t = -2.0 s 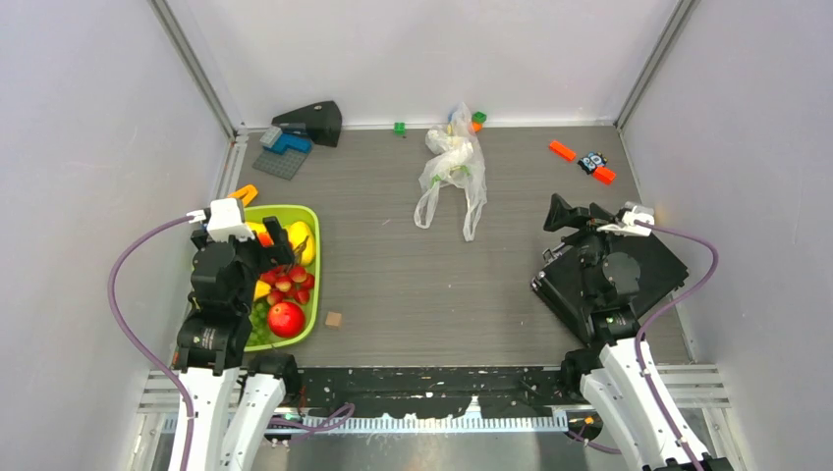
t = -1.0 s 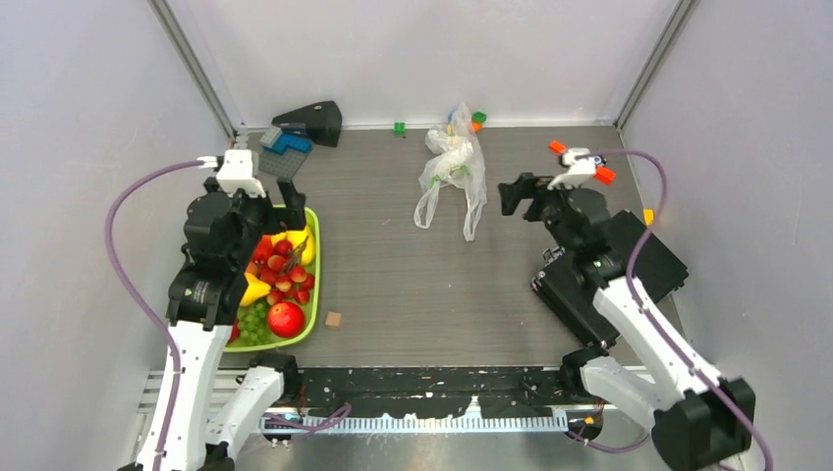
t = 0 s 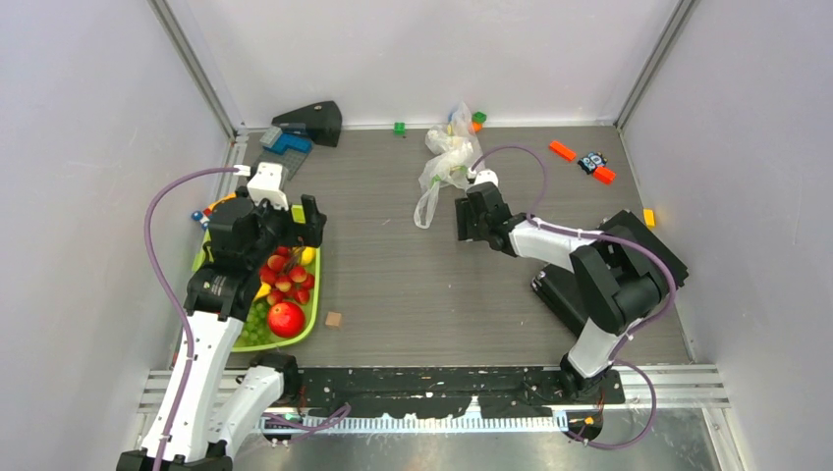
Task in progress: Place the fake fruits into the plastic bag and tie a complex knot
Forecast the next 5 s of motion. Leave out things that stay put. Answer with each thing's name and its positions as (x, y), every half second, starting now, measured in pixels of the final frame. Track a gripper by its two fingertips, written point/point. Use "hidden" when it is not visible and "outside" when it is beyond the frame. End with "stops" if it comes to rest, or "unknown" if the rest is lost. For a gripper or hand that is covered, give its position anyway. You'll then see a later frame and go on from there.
translucent plastic bag: (452, 164) (449, 164) (438, 174) (423, 204) (428, 216) (434, 214) (445, 213) (455, 211) (457, 212) (437, 215) (425, 228)
robot's left gripper: (283, 209)/(325, 215) (286, 209)/(327, 215) (316, 213)/(354, 227) (368, 235)/(399, 253) (380, 254)/(410, 252) (396, 246)/(427, 239) (413, 240)/(444, 233) (430, 235)/(460, 231) (430, 240)/(449, 238) (421, 240)/(422, 240) (394, 265)/(395, 266)
robot's right gripper: (462, 229)/(484, 226) (464, 227)/(471, 226) (445, 227)/(446, 227) (429, 233)/(430, 233) (434, 230)/(434, 230) (437, 229)/(438, 229) (439, 230)/(439, 230) (441, 231)/(441, 231) (443, 229)/(443, 229) (464, 228)/(465, 228) (493, 181)/(494, 181)

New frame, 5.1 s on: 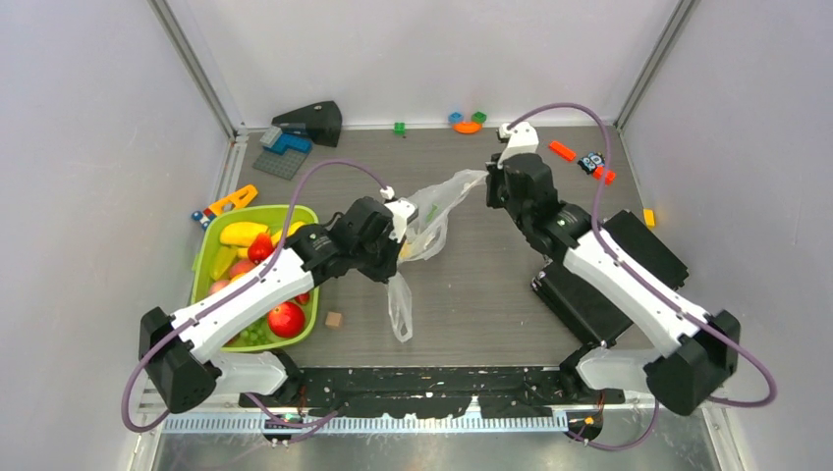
translucent plastic bag: (423, 230) (422, 229) (426, 230) (427, 231) (431, 222) (438, 207) (442, 185) (435, 207) (426, 225) (428, 230) (414, 225)
robot's left gripper: (394, 270)/(394, 270) (402, 243)/(402, 243) (408, 239)/(409, 239) (410, 244)/(411, 244) (412, 245)/(413, 245) (418, 246)/(419, 246) (400, 217)/(424, 229) (379, 210)/(410, 217) (400, 215)/(421, 213) (404, 219)/(405, 219) (349, 220)/(350, 220)
robot's right gripper: (491, 179)/(491, 178) (462, 194)/(496, 189) (450, 247)/(469, 251) (442, 240)/(455, 250) (437, 242)/(451, 254) (433, 235)/(436, 237) (444, 189)/(445, 189) (438, 215)/(439, 215) (433, 225)/(433, 224) (435, 226)/(436, 226) (479, 210)/(480, 210)

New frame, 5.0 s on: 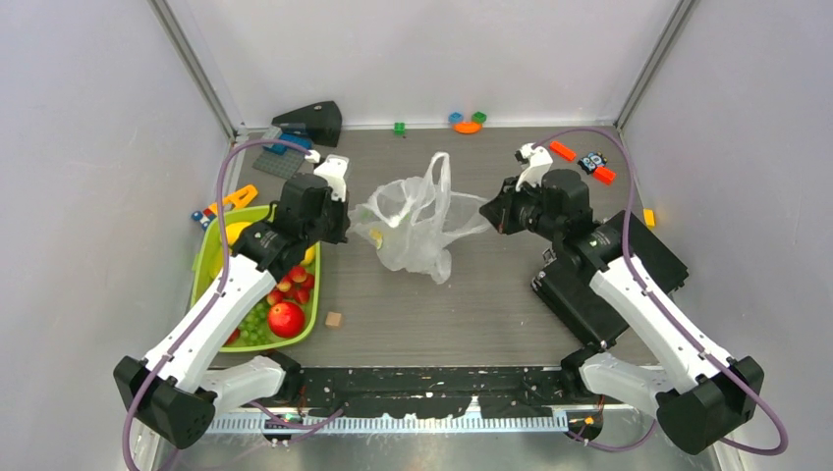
translucent plastic bag: (414, 225) (419, 229) (449, 255) (444, 254) (439, 254) (438, 254) (437, 256) (432, 257) stops
robot's left gripper: (347, 221)/(347, 221) (340, 225)/(343, 225) (353, 217)/(382, 231) (362, 240)/(389, 251) (377, 276)/(398, 287) (371, 278)/(396, 292) (287, 248)/(326, 245) (244, 292)/(278, 266) (230, 297)/(259, 266) (238, 301)/(261, 272) (240, 294)/(261, 269)
robot's right gripper: (481, 210)/(482, 210) (488, 210)/(489, 210) (471, 214)/(472, 214) (457, 220)/(458, 220) (455, 222)/(455, 222) (453, 223)/(453, 223) (452, 225)/(453, 225) stops

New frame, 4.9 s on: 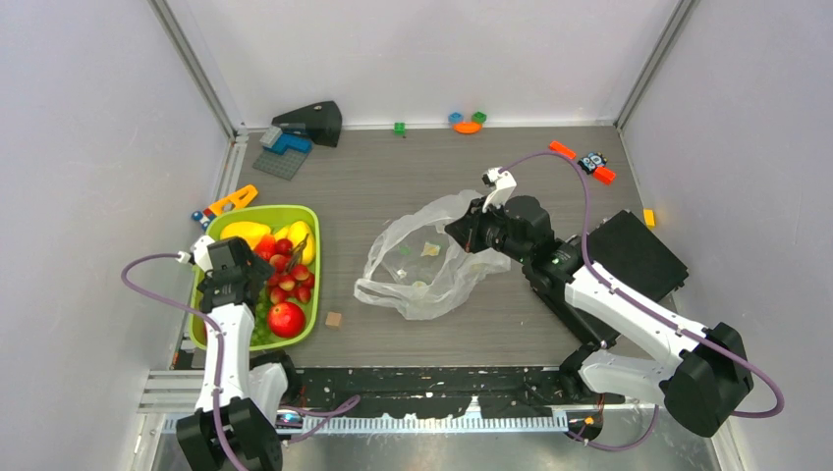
translucent plastic bag: (427, 258) (427, 258) (427, 259) (429, 260) (432, 261) stops
yellow lemon: hidden hidden (323, 232) (355, 241) (418, 259) (423, 249) (428, 250) (431, 249) (435, 262) stops
robot's left gripper: (240, 296)/(261, 271) (241, 285)/(265, 262) (276, 253)/(309, 247) (367, 240)/(391, 260) (405, 261)/(428, 277) (407, 252)/(434, 260) (407, 250)/(435, 253) (418, 258)/(446, 261) (415, 254)/(449, 258) (398, 248)/(431, 260) (312, 236)/(353, 246)

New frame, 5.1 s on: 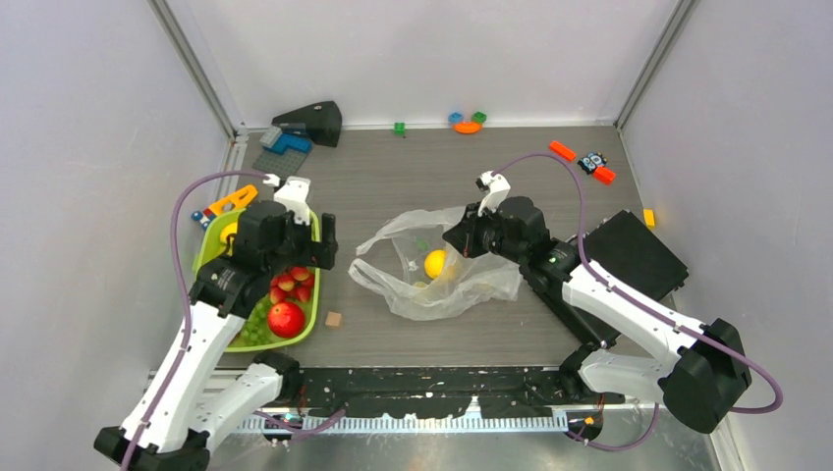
red-orange fruit: hidden (264, 248) (264, 249) (263, 251) (263, 252) (262, 252) (262, 237) (322, 225) (389, 266) (421, 268) (433, 273)
robot's left gripper: (295, 236)/(336, 244) (254, 226)/(287, 221) (247, 238)/(271, 232) (252, 247)/(273, 242) (251, 253)/(275, 247) (255, 254)/(274, 250) (242, 233)/(262, 230) (310, 219)/(330, 226) (381, 256)/(394, 271) (410, 256)/(424, 267) (425, 266)/(439, 276)

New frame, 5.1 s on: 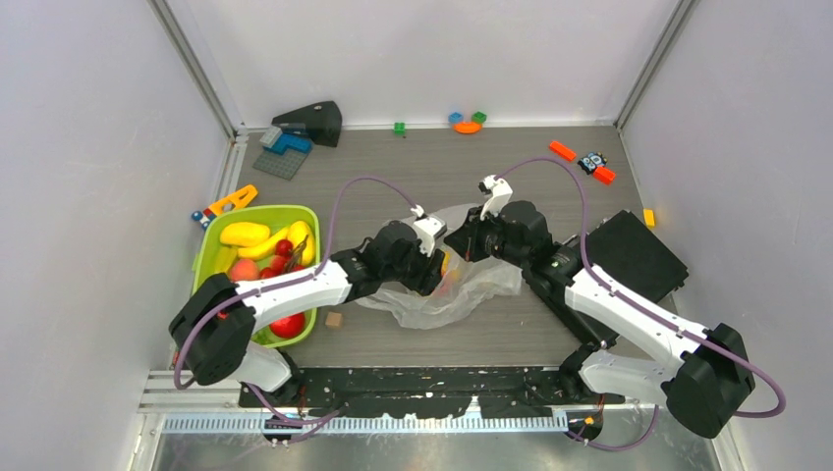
red-orange fruit: (436, 275) (448, 279) (447, 289) (448, 295) stops
robot's left gripper: (427, 271)/(442, 281) (440, 275)/(454, 284) (440, 275)/(461, 288) (431, 266)/(454, 281) (411, 263)/(434, 281) (382, 253)/(406, 272) (296, 239)/(328, 244) (282, 238)/(307, 241) (293, 246)/(310, 246) (296, 249)/(309, 250) (291, 243)/(296, 243)

